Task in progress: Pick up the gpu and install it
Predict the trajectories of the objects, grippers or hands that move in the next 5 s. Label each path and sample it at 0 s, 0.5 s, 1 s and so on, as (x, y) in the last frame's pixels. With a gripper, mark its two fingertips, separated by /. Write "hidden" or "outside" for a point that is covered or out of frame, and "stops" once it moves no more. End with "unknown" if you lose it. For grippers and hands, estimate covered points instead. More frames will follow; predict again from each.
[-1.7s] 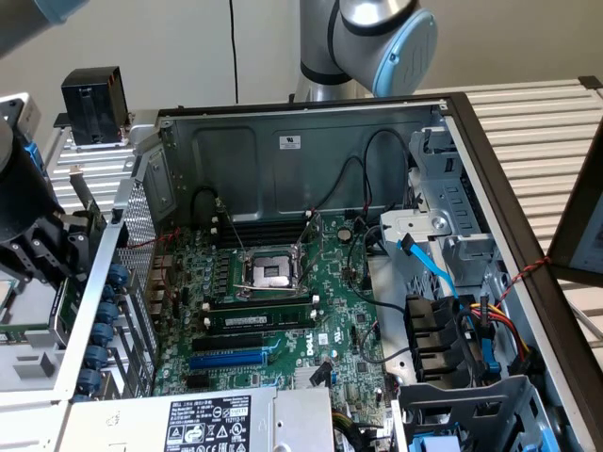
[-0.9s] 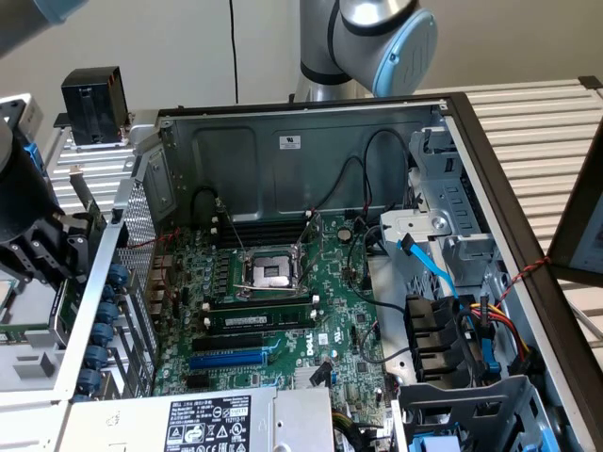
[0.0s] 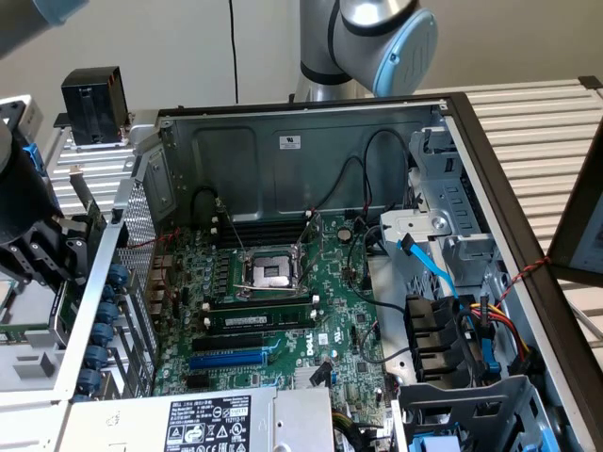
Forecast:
green graphics card: (79, 274) (79, 274) (79, 273) (77, 270) (76, 267) (74, 264) (73, 261) (69, 262) (65, 265) (62, 268) (59, 273)
black two-finger gripper: (64, 299)/(82, 298) (64, 299)/(82, 298) (63, 297)/(81, 296) (61, 293)/(79, 292) (59, 290)/(77, 289) (57, 286)/(75, 285) (55, 282)/(74, 282) (51, 284)/(70, 283) (47, 286)/(65, 286) (43, 289)/(62, 289) (40, 294)/(59, 293)

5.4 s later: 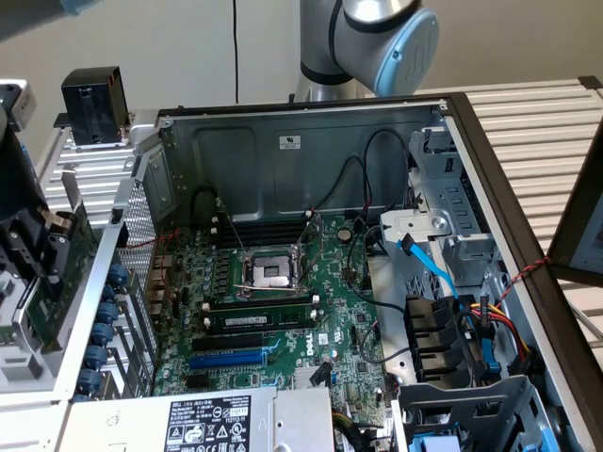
green graphics card: (57, 278) (52, 286) (49, 290) (48, 292) stops
black two-finger gripper: (38, 299)/(57, 298) (32, 306)/(51, 305) (29, 311)/(48, 310) (28, 313)/(47, 312) (28, 314)/(47, 313) (28, 314)/(47, 313) (28, 314)/(47, 313) (29, 314)/(48, 313) stops

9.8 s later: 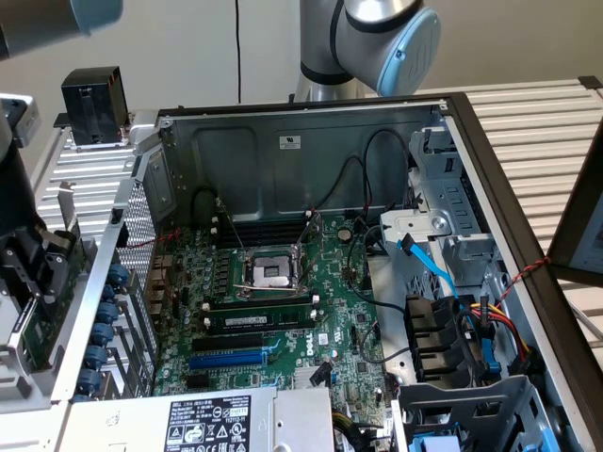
green graphics card: (49, 297) (48, 297) (48, 297) (47, 297) (46, 297) (41, 288) (35, 278) (30, 267) (24, 257) (22, 239) (20, 220)
black two-finger gripper: (30, 317)/(49, 319) (29, 317)/(48, 319) (27, 316)/(46, 318) (26, 316)/(45, 318) (25, 316)/(44, 317) (19, 307)/(38, 309) (13, 297)/(31, 299) (6, 286)/(25, 288) (0, 276)/(18, 278) (0, 257)/(16, 259) (0, 239)/(14, 241)

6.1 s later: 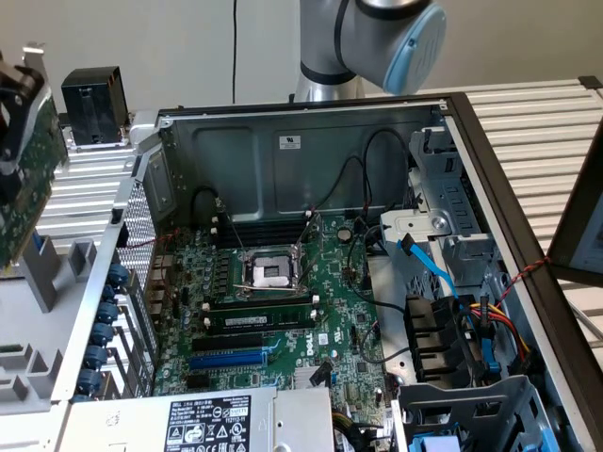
green graphics card: (16, 180) (19, 156) (24, 133) (34, 113) (45, 93) (70, 93) (98, 97) (125, 101) (150, 103) (174, 106) (198, 108)
black two-finger gripper: (0, 198)/(10, 201) (0, 174)/(14, 176) (2, 150)/(19, 153) (10, 127)/(32, 129) (19, 104)/(44, 106) (45, 104)/(71, 105) (76, 109)/(102, 110) (105, 113)/(131, 114) (131, 115)/(157, 116) (157, 116)/(183, 118) (182, 118)/(209, 120)

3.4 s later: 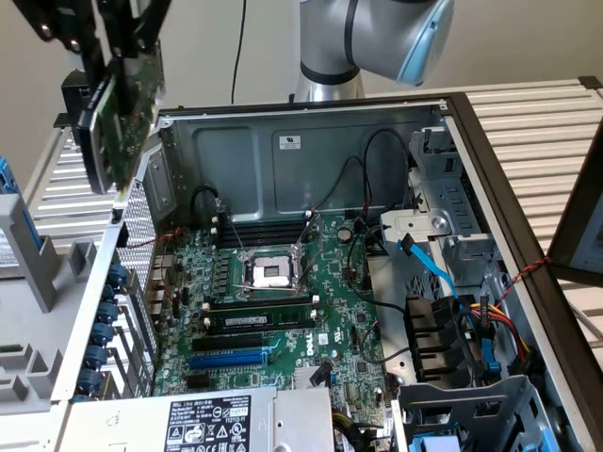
green graphics card: (121, 101) (145, 103) (169, 105) (193, 107) (218, 110) (229, 110) (236, 111) (244, 111) (252, 111) (256, 111) (257, 110)
black two-finger gripper: (100, 113)/(126, 114) (126, 115)/(152, 116) (151, 116)/(178, 118) (177, 118)/(204, 119) (203, 119)/(229, 121) (215, 120)/(241, 122) (223, 120)/(249, 122) (231, 120)/(257, 123) (239, 120)/(265, 123) (244, 121)/(270, 123) (244, 121)/(270, 123)

